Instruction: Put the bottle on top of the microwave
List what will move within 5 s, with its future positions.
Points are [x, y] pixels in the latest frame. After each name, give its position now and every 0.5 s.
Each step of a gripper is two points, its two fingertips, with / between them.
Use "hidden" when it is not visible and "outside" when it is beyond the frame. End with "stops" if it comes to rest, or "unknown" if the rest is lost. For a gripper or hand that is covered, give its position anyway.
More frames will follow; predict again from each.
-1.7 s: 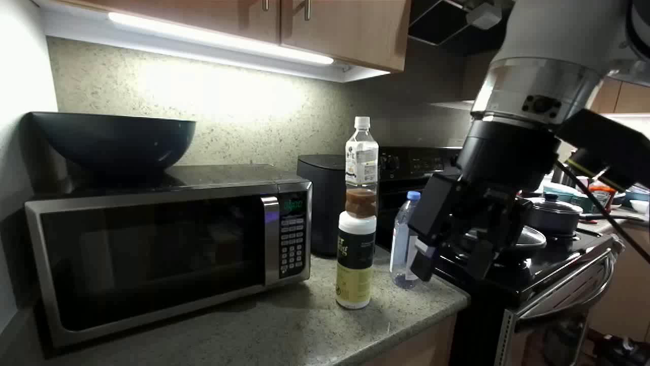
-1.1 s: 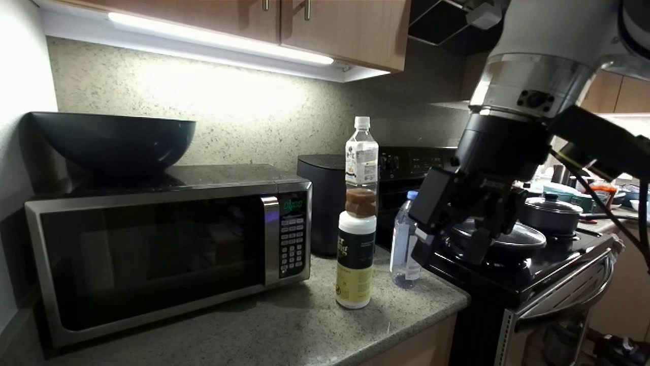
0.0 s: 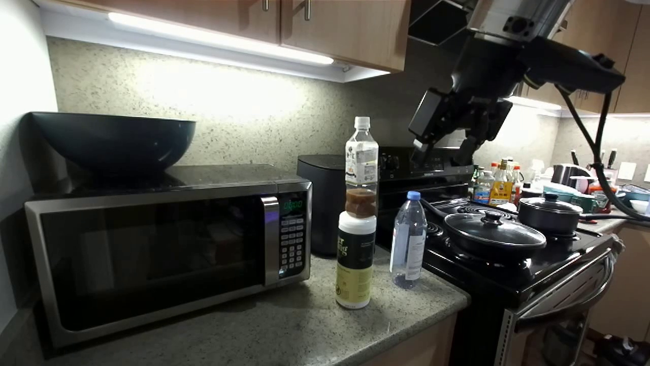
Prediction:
gripper: [459, 163]/[418, 165] [447, 157]/[408, 155] [416, 144]/[385, 143] [414, 144]/[383, 143] [393, 138]/[364, 137] [378, 137]/[351, 135] [383, 145]/[356, 144] [386, 146]/[358, 144] [378, 151]/[359, 150] [374, 151]/[358, 150] [381, 147]/[354, 145]

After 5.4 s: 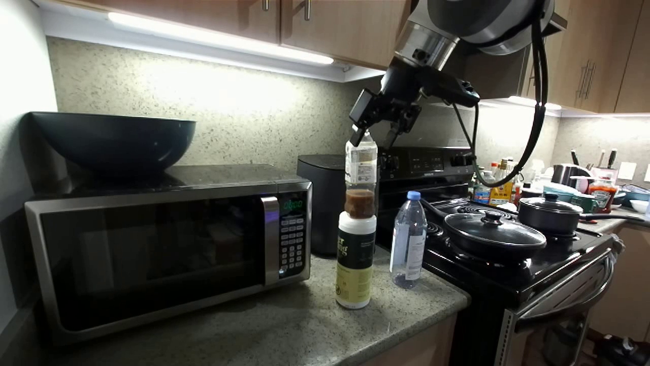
clear bottle with brown liquid: [361, 169] [361, 169] [361, 169] [361, 169] [361, 168] [357, 165] [338, 150] [325, 143] [315, 140] [300, 121] [281, 119]
gripper: [385, 147]/[355, 145] [385, 149]/[354, 146] [385, 148]/[353, 145] [381, 148]/[348, 145] [375, 149]/[344, 147] [370, 151]/[349, 149] [355, 137]/[336, 134] [323, 118]/[303, 115] [323, 120]/[304, 117] [309, 101]/[290, 97] [287, 101]/[269, 98]

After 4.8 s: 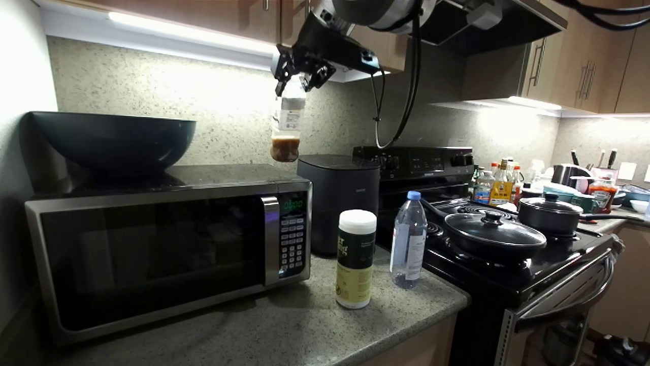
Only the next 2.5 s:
clear bottle with brown liquid: [288, 115] [270, 124] [271, 133] stops
gripper: [297, 98]/[279, 95] [279, 108]/[260, 104] [282, 110]/[259, 105] [288, 101]/[255, 92] [296, 104]/[262, 97] [325, 101]/[288, 93]

